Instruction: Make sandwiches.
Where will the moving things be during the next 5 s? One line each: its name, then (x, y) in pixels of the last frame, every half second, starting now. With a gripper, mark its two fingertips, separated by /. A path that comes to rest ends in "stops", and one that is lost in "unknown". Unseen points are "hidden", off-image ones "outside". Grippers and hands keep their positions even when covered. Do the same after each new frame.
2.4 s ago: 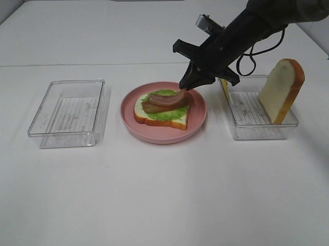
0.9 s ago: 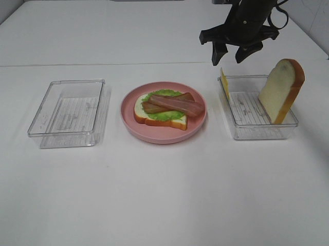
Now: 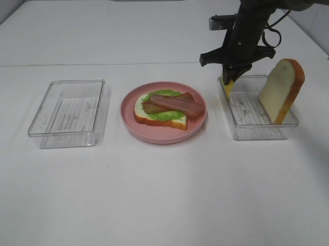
yellow cheese slice: (227, 87) (228, 67) (192, 60) (156, 61) (157, 75) (158, 89) (158, 100) (157, 104) stops
black robot gripper: (226, 85)/(231, 84) (227, 62)/(231, 61) (190, 54)/(194, 54) (155, 54)/(158, 55) (161, 69)/(164, 69) (167, 83)/(170, 83) (177, 79)/(186, 78) (194, 47)/(218, 43) (246, 23)/(278, 20) (283, 56)/(319, 61) (275, 66)/(310, 71)

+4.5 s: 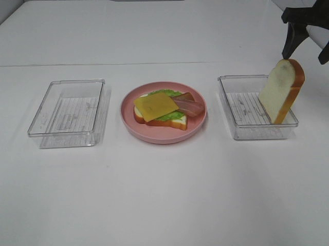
white bread slice: (282, 91) (282, 91) (280, 91) (279, 74) (239, 50) (187, 54) (157, 63) (151, 90) (154, 97) (158, 101) (158, 102)
black robot gripper: (285, 58)/(322, 64) (275, 66)/(309, 72) (286, 73)/(298, 74) (289, 58)/(298, 57) (256, 30)/(266, 34) (206, 36)/(214, 43) (177, 50)/(183, 59) (170, 77)/(175, 86) (172, 82)/(185, 96) (175, 84)/(195, 104) (221, 88)/(252, 97)

